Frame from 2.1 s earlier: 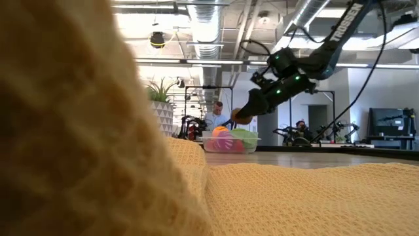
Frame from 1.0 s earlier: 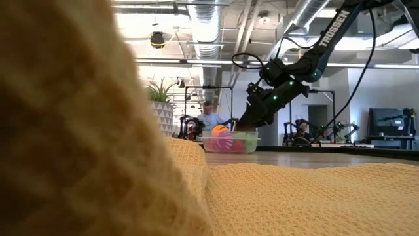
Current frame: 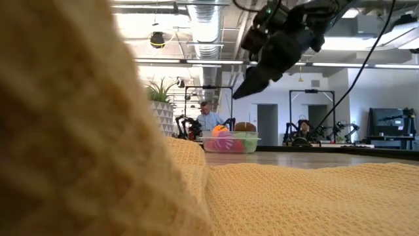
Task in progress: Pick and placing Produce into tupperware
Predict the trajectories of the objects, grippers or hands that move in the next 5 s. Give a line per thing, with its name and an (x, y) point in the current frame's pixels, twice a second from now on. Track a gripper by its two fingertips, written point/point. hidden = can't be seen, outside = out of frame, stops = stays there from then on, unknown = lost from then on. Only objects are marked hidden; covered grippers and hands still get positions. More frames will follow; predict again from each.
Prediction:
robot's left gripper: (105, 106)/(105, 115) (119, 106)/(113, 104) (134, 107)/(142, 77) (141, 88)/(157, 62) (143, 101)/(160, 92) (144, 120)/(161, 113) (142, 132)/(158, 129) (144, 132)/(159, 129) (138, 146)/(151, 147) (140, 151)/(150, 154) (140, 152)/(148, 154)
robot's right gripper: (244, 86)/(234, 98) (261, 48)/(243, 64) (295, 58)/(279, 64) (330, 54)/(309, 60) (349, 44)/(325, 50) (372, 31)/(339, 40) (375, 33)/(342, 41) stops

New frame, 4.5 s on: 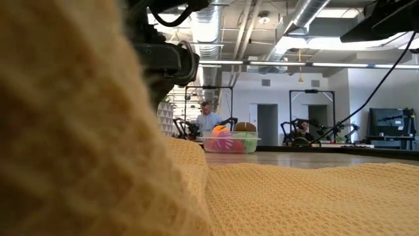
purple grape bunch: hidden hidden hidden (175, 92) (194, 84) (214, 87) (227, 94) (225, 109) (221, 119) (216, 124) (214, 126)
robot's left gripper: (140, 151)/(150, 154) (140, 152)/(148, 154) (143, 150)/(150, 153) (168, 108)/(174, 109) (197, 82)/(201, 85) (216, 85)/(219, 91) (227, 93)/(231, 97) (225, 108)/(229, 109) (222, 121)/(226, 123) (215, 124)/(219, 125) (214, 126)/(219, 126)
robot's right gripper: (375, 32)/(342, 41) (375, 33)/(342, 42) (375, 33)/(342, 42) (375, 37)/(343, 46) (375, 41)/(344, 50) (375, 41)/(344, 51) (375, 41)/(344, 51) (375, 42)/(344, 51) (371, 59)/(344, 62) (368, 66)/(342, 67) (368, 66)/(342, 67)

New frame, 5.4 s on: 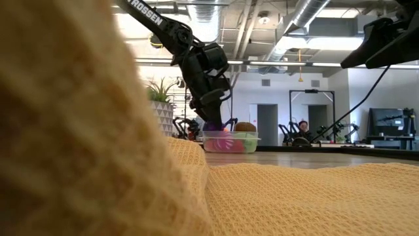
robot's left gripper: (215, 126)/(221, 126) (221, 110)/(227, 110) (212, 100)/(212, 99) (212, 86)/(208, 88) (180, 76)/(181, 70) (167, 112)/(166, 106) (178, 138)/(178, 136) (194, 154)/(197, 154) stops
robot's right gripper: (368, 66)/(342, 67) (368, 66)/(342, 67) (367, 66)/(342, 67) (368, 66)/(343, 68) (367, 65)/(343, 68) (352, 64)/(335, 67) (349, 67)/(333, 70) stops

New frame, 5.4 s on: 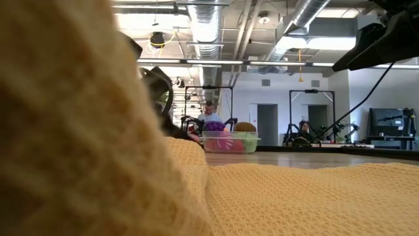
small pink-red fruit: (191, 140) hidden hidden hidden hidden (246, 94) (242, 94) (240, 94) (238, 96) (240, 95) hidden
robot's left gripper: (201, 144)/(203, 144) (227, 112)/(231, 112) (258, 83)/(264, 81) (266, 77)/(273, 75) (261, 79)/(268, 78) (247, 96)/(254, 94) (248, 93)/(254, 91) (243, 93)/(248, 92) (242, 97)/(245, 97) (240, 97)/(244, 97) (246, 107)/(250, 108)

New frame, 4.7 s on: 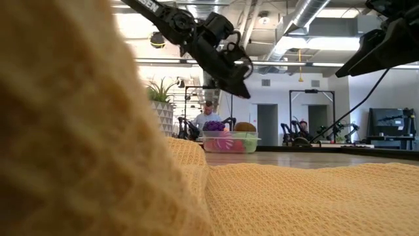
small pink-red fruit: (242, 94) hidden hidden hidden (245, 130) (245, 134) stops
robot's left gripper: (245, 96)/(249, 96) (244, 110)/(247, 111) (250, 109)/(253, 110) (250, 122)/(253, 124) (246, 122)/(250, 125) (252, 112)/(258, 116) (274, 78)/(278, 81) (265, 85)/(266, 85) (258, 28)/(254, 20) (211, 9)/(205, 1) outside
robot's right gripper: (350, 74)/(337, 76) (351, 76)/(337, 77) (350, 75)/(337, 76) (351, 77)/(338, 78) (345, 103)/(336, 97) (344, 103)/(335, 97) (339, 93)/(328, 88) (312, 75)/(298, 74) (304, 69)/(301, 71) (316, 55)/(307, 62) (316, 48)/(307, 57)

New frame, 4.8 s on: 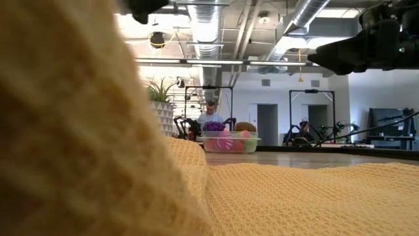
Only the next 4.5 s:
robot's left gripper: outside (137, 1)/outside (132, 10)/(124, 3) (118, 2)/outside outside outside outside outside outside (101, 16)/(87, 15)
robot's right gripper: (316, 50)/(307, 58) (316, 48)/(307, 57) (316, 52)/(307, 61) (317, 58)/(307, 66) (316, 52)/(307, 62) (316, 52)/(307, 63) (316, 52)/(307, 63) (316, 52)/(307, 63) (316, 54)/(307, 65) (317, 57)/(307, 67)

